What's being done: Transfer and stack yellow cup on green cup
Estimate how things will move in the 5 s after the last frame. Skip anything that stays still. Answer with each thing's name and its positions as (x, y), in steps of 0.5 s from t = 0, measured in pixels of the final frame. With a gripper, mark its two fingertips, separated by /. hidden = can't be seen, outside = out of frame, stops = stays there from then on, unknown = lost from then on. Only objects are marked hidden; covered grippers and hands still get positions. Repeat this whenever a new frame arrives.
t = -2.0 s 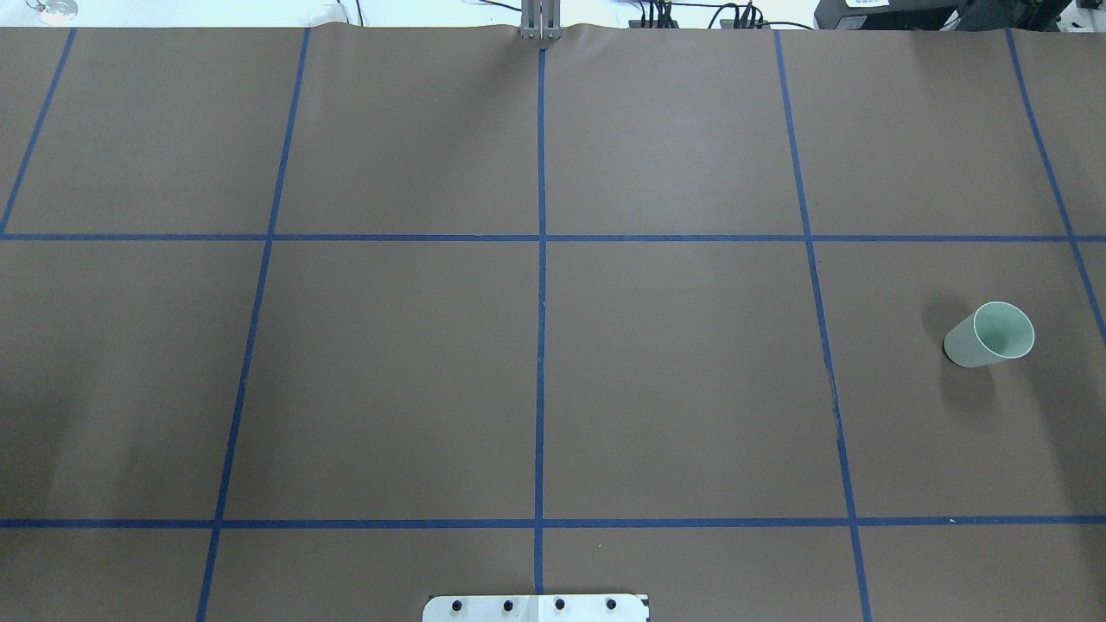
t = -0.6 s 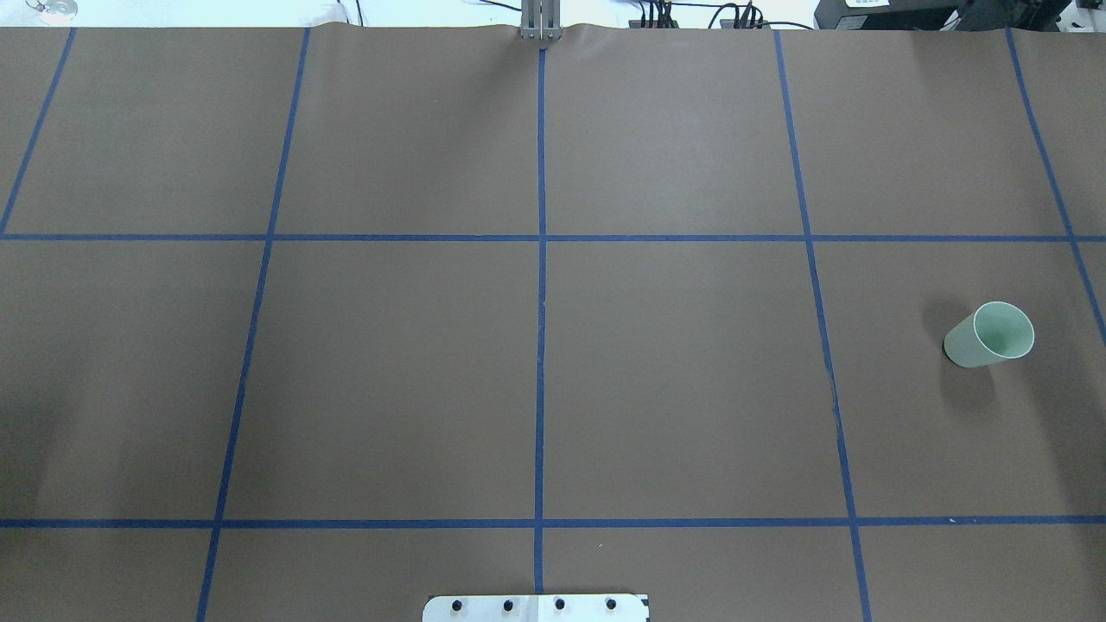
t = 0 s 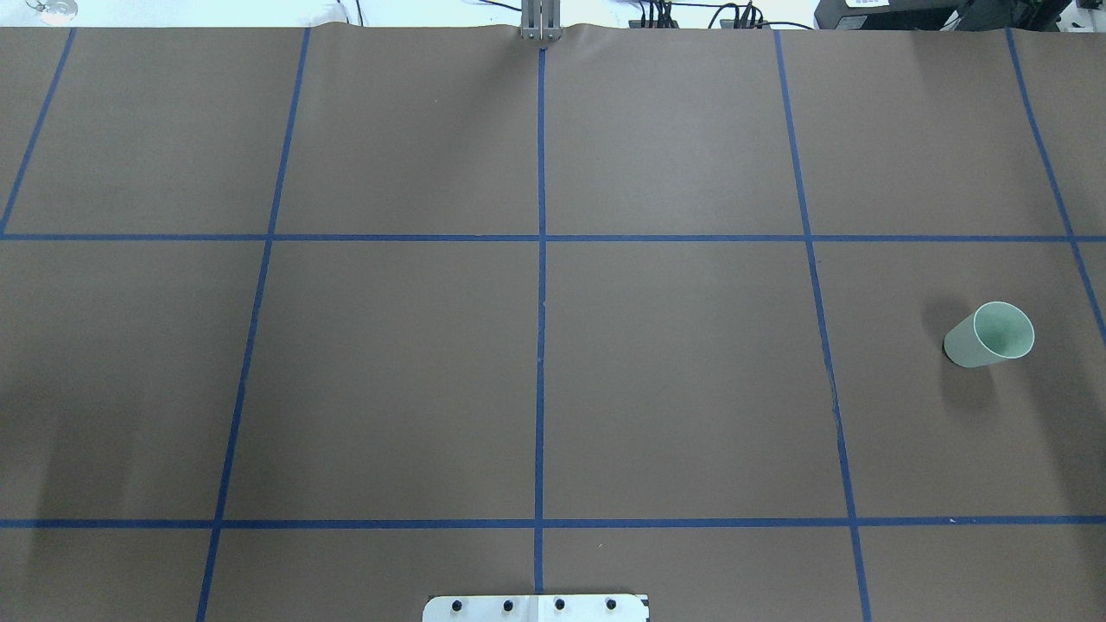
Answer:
yellow cup: hidden hidden hidden hidden hidden hidden hidden (42, 103) (115, 127) (236, 181) (343, 225)
robot's left gripper: outside outside outside outside outside outside outside (55, 90)/(77, 131) (131, 114)/(144, 161) (269, 172)/(273, 226) (386, 223)/(388, 280)
robot's right gripper: outside outside outside outside outside outside outside outside outside (997, 147)/(1046, 139) (752, 142)/(814, 151)

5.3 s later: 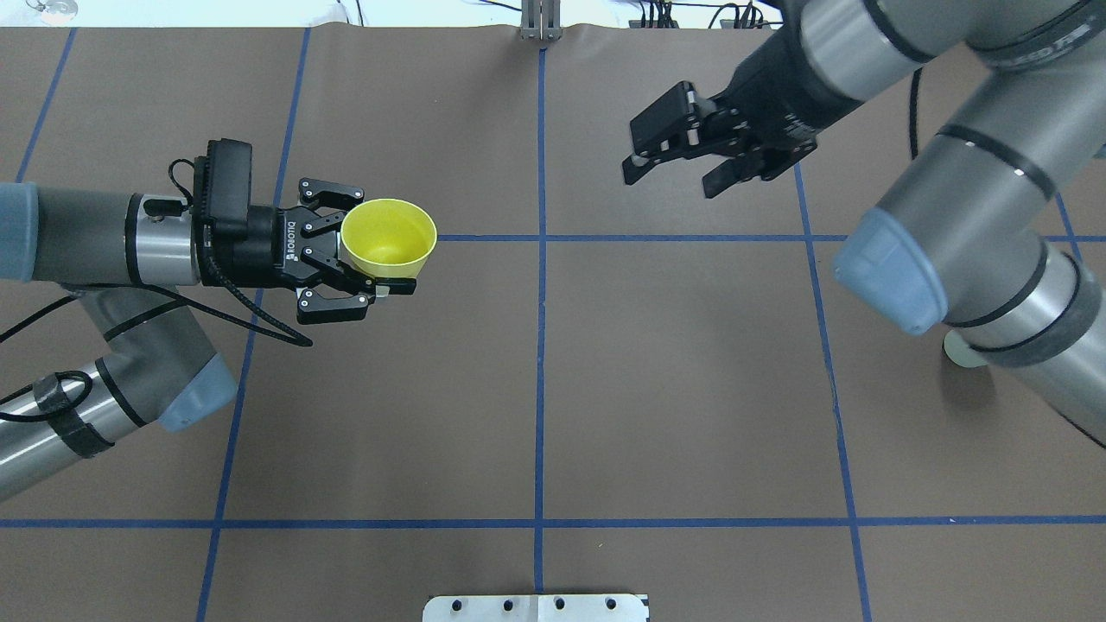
yellow cup: (389, 242) (397, 239) (403, 237) (405, 240) (409, 243) (413, 242) (413, 241) (413, 240) (420, 241) (487, 224) (591, 191)
robot's left gripper: (409, 230)/(412, 286) (422, 226)/(426, 281) (422, 226)/(427, 280) (424, 229)/(429, 284) (429, 229)/(434, 284) (433, 229)/(438, 284) (433, 230)/(439, 285) (437, 229)/(442, 287) (434, 225)/(441, 300) (429, 226)/(437, 299) (392, 199)/(411, 264)
robot's right gripper: (635, 175)/(707, 187) (478, 245)/(563, 258) (422, 238)/(509, 255) (415, 234)/(501, 251) (415, 232)/(496, 247) (422, 235)/(477, 245) (438, 240)/(457, 243) (446, 241)/(451, 241) (448, 241)/(453, 241) (517, 238)/(521, 238) (625, 179)/(628, 180)

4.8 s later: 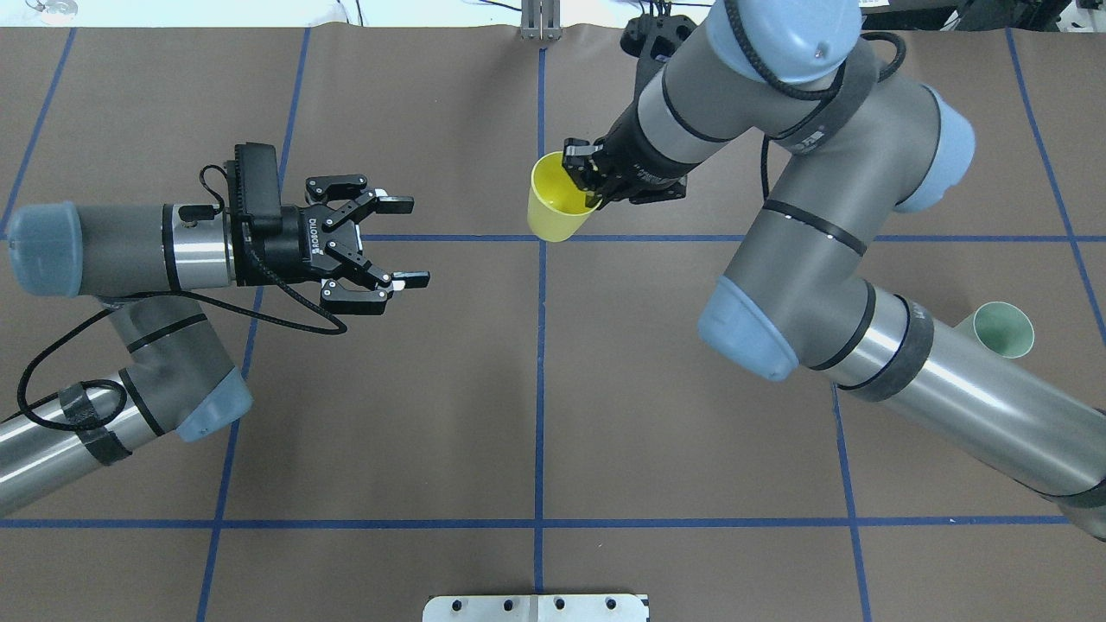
yellow cup: (562, 197) (649, 179) (737, 162) (825, 144) (895, 185) (961, 235) (1028, 284) (1040, 311) (1035, 315) (1025, 320) (1009, 329)
robot's left gripper: (413, 210)/(428, 280) (306, 175)/(338, 228) (132, 184)/(181, 220) outside outside outside outside outside stops
robot's right gripper: (586, 203)/(590, 204) (695, 144)/(698, 145) (748, 132)/(751, 133) (845, 139)/(848, 139) (969, 171)/(972, 171) (1047, 241)/(1050, 241) (1069, 286)/(1072, 286) (1059, 309)/(1062, 308) (1055, 313)/(1058, 312) (1045, 316)/(1048, 315) (1030, 317)/(1042, 315)

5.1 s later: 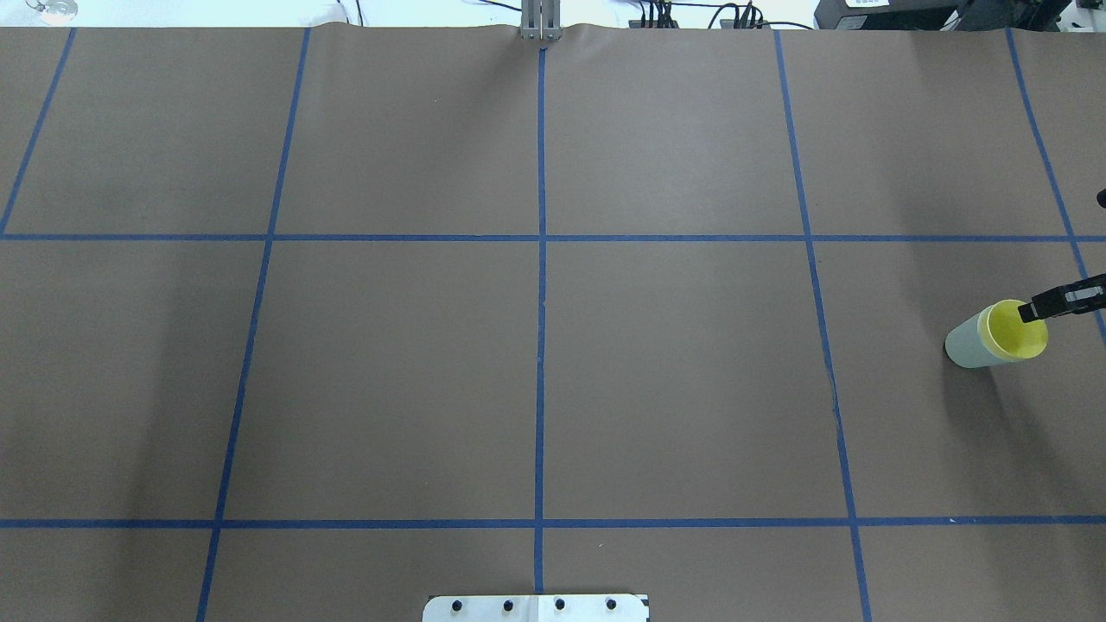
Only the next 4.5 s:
robot's right gripper: (1021, 315)/(1045, 311) (1019, 280)/(1078, 270) outside outside outside stops

